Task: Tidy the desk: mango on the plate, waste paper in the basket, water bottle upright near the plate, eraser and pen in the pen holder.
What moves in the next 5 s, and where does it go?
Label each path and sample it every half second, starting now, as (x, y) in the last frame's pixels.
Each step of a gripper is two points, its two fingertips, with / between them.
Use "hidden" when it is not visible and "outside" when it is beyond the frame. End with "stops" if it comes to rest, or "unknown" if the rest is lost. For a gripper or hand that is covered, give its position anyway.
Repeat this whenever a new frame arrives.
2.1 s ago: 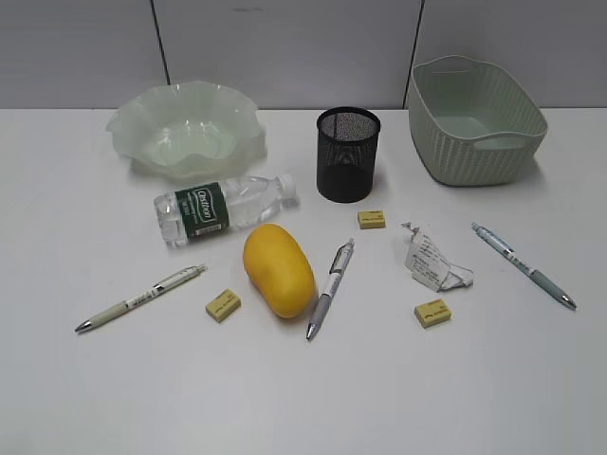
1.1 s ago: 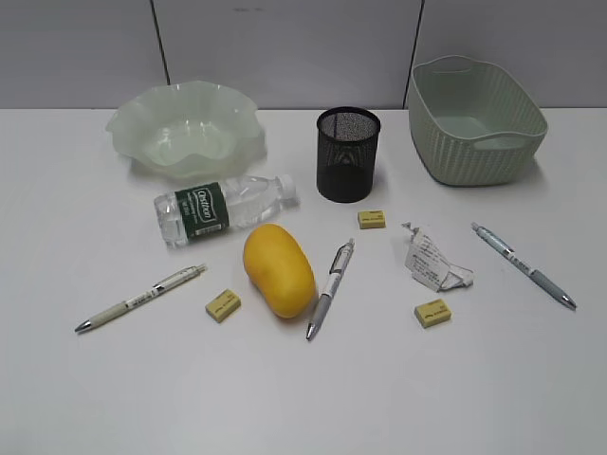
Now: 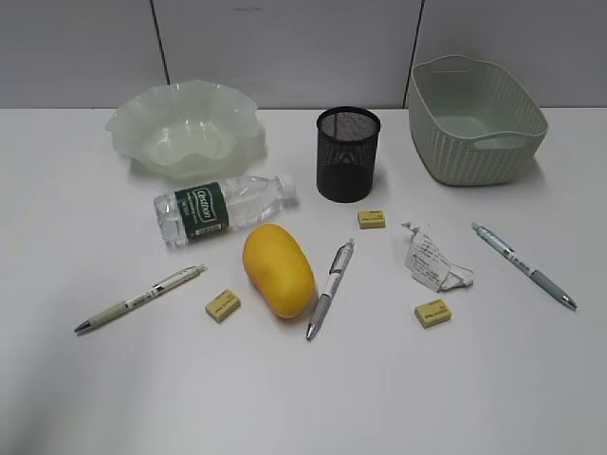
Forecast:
yellow mango: (279, 270) (279, 270) (279, 270) (279, 270) (279, 270) (279, 270) (281, 269) (282, 261) (280, 240) (238, 126) (194, 66)
robot's left gripper: outside (87, 164)/(141, 168) (206, 237)/(258, 251) (238, 279)/(301, 283) (259, 298)/(318, 283) (256, 295)/(311, 275) (262, 306)/(316, 284) (267, 290)/(311, 270) (272, 274)/(317, 251) (271, 165)/(317, 133) (151, 74)/(194, 48)

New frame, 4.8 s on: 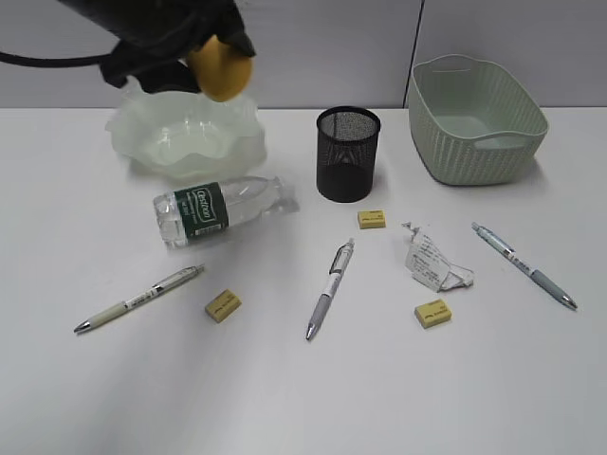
yellow mango: (212, 57) (167, 81) (168, 96) (189, 115) (193, 119) (181, 122) (164, 128) stops
robot's left gripper: (204, 84)/(247, 53) (137, 95)/(177, 74) (158, 123)/(191, 105) (160, 118)/(199, 105) (119, 78)/(164, 69) (100, 162)/(150, 170) (129, 132)/(177, 144) outside/(53, 227) outside outside outside
robot's right gripper: outside outside outside outside outside outside outside outside outside outside (556, 192)/outside

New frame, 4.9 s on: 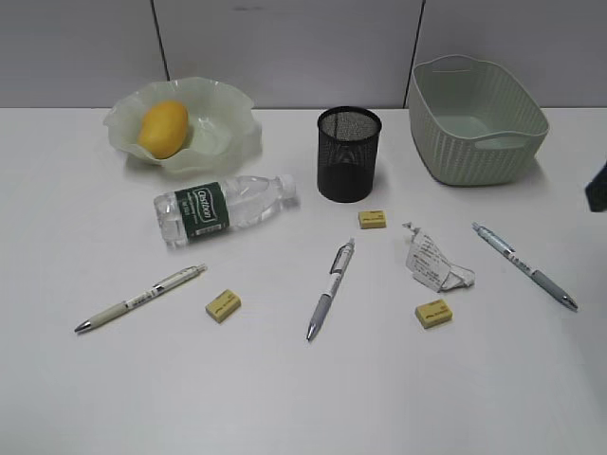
crumpled white paper: (434, 262) (434, 262) (434, 262) (434, 248) (434, 234) (439, 98) (500, 46) (489, 83) (455, 125) stops
robot's right gripper: (597, 200)/outside (429, 201)/(481, 190) (414, 256)/(464, 240) (401, 259)/(439, 244) (423, 244)/(425, 243) (413, 82)/(415, 82) (506, 29)/(509, 28) (473, 63)/(498, 60) (468, 70)/(514, 65) (503, 53)/(554, 48) (545, 1)/(601, 1)

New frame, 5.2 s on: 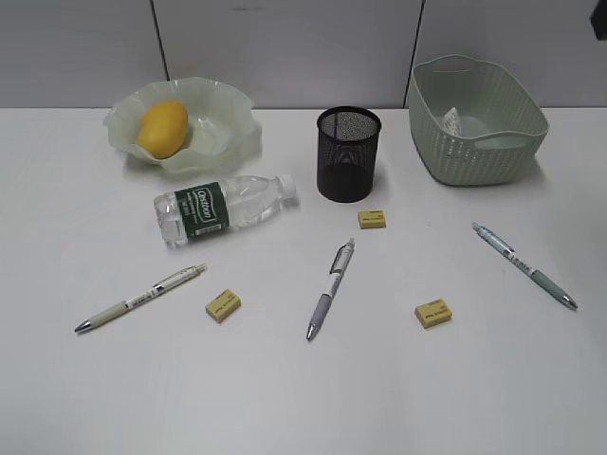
clear water bottle with green label: (222, 208) (222, 208) (222, 208) (222, 208) (222, 208) (222, 208) (222, 208) (221, 207) (217, 202) (219, 212) (217, 187)
robot's left gripper: outside outside outside outside outside (24, 187)/(71, 214) (163, 144)/(191, 171) (195, 165)/(225, 197) (199, 186)/(224, 215) (212, 208)/(234, 230) (206, 212)/(228, 231)
robot's right gripper: (595, 26)/outside outside outside stops

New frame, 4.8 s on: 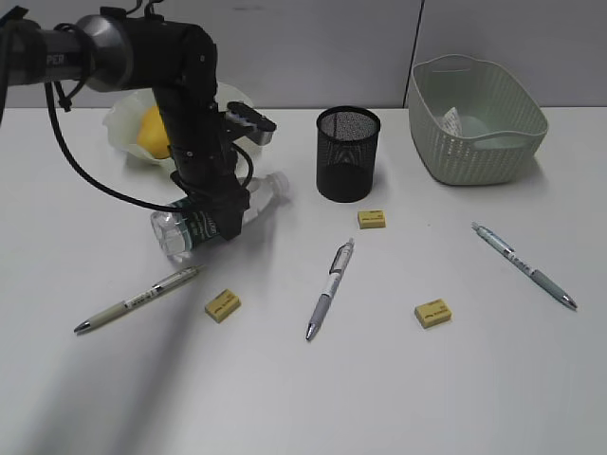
clear water bottle with green label: (217, 214) (216, 147) (139, 66) (42, 68) (22, 90) (23, 110) (65, 127) (91, 149) (90, 155) (84, 164) (82, 168)
robot's left gripper: (209, 214)/(230, 234) (212, 158)/(237, 176) (164, 55)/(196, 67) (29, 70)/(70, 73) outside/(1, 100) (8, 109)/(53, 99) (52, 136)/(93, 131) (79, 155)/(118, 152) (80, 156)/(127, 153) (60, 178)/(113, 175) (32, 198)/(91, 201)

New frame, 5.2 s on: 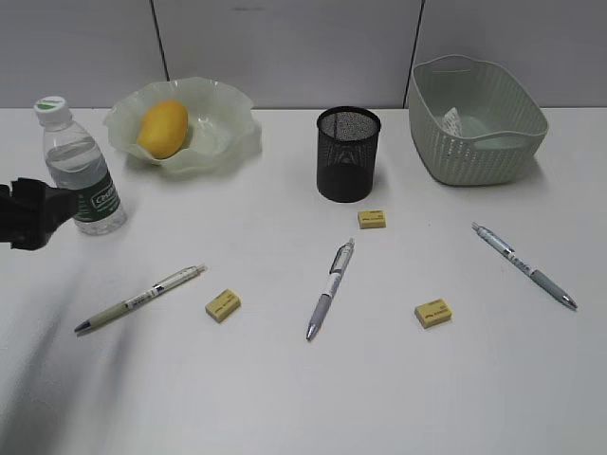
blue-grey pen: (525, 266) (525, 266) (525, 266) (525, 266) (525, 266) (525, 266) (525, 266) (525, 266) (525, 267) (496, 225) (404, 80)
robot's left gripper: (12, 199)/(72, 203) outside outside outside stops
robot's right gripper: outside outside outside outside outside (560, 234)/(600, 216) (513, 243)/(541, 228) (501, 265)/(527, 251) (512, 263)/(521, 259) (495, 234)/(503, 231) (394, 78)/(403, 75)

